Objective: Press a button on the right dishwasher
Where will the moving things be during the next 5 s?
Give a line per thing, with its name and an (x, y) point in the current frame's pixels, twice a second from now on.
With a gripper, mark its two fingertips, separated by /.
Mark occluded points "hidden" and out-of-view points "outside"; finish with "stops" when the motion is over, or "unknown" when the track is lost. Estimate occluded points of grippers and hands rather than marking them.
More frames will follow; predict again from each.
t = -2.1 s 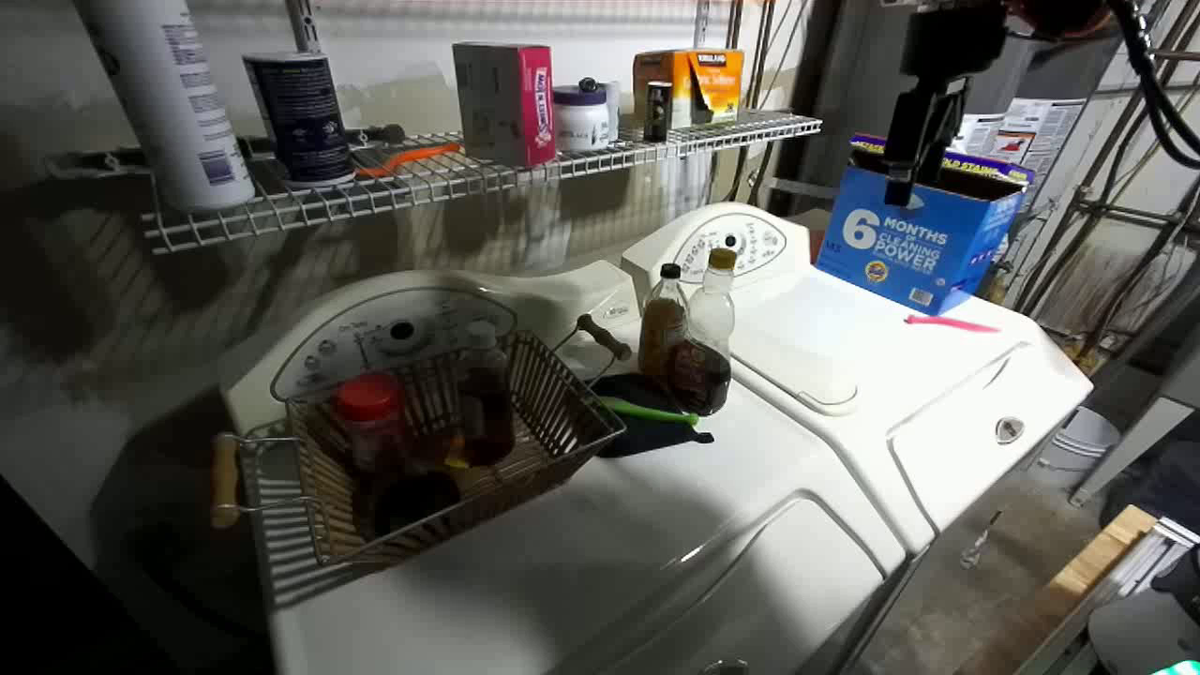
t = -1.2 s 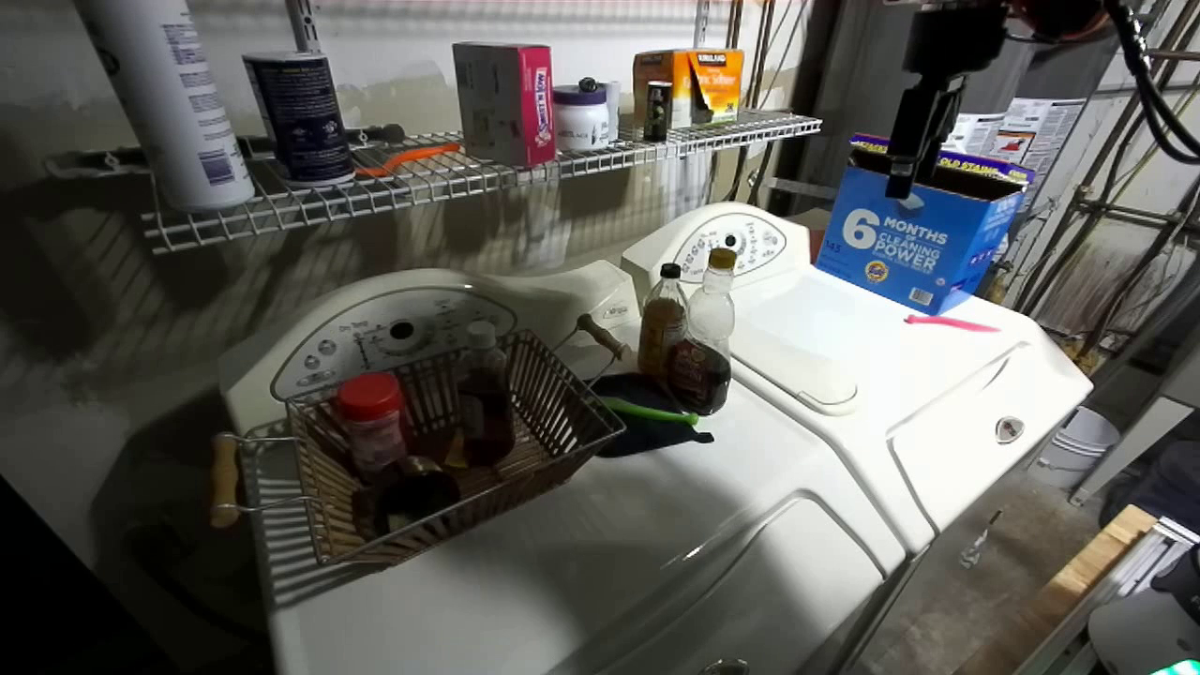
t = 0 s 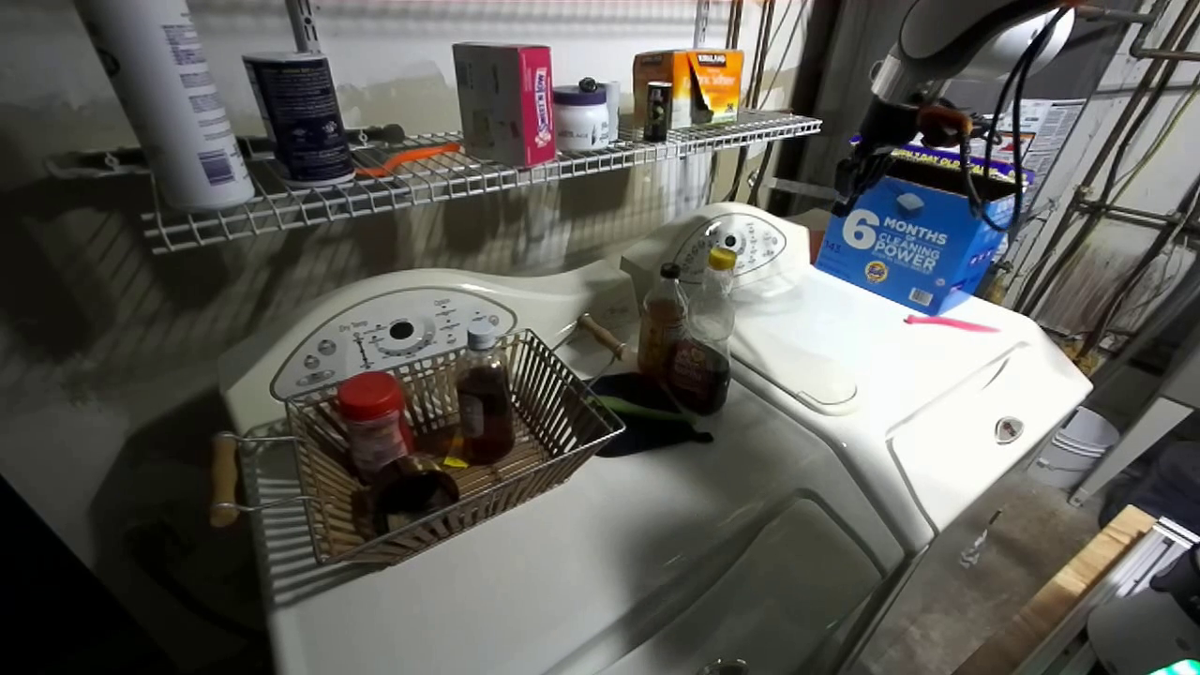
gripper: (844, 212)/(839, 214) (814, 225)/(814, 225) (811, 223)/(811, 223) (811, 223)/(811, 223) (802, 229)/(802, 229) (789, 242)/(789, 242) (778, 249)/(778, 249) (775, 252)/(774, 252) stops

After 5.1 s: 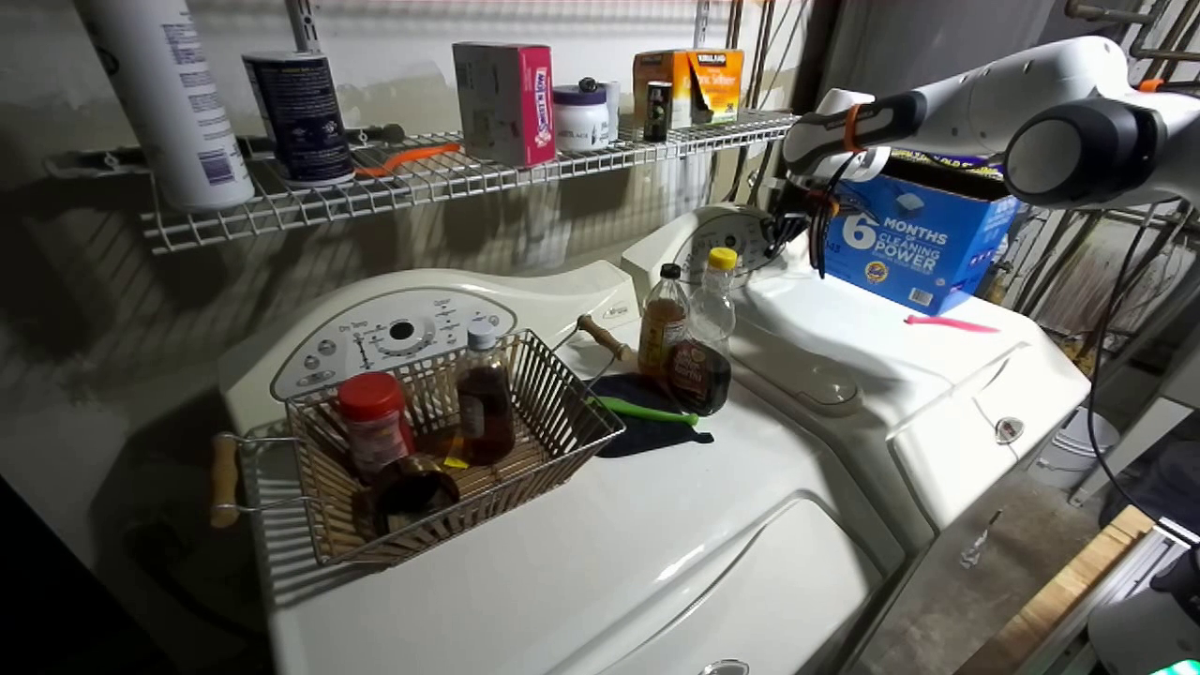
gripper: (770, 256)/(770, 256) (771, 256)/(771, 256) (769, 259)/(768, 259) (768, 258)/(768, 258) (771, 257)/(771, 257) (770, 258)/(770, 259) (770, 259)/(770, 259) (770, 258)/(770, 258) (770, 256)/(770, 256) (778, 232)/(773, 233) (824, 233)/(806, 235)

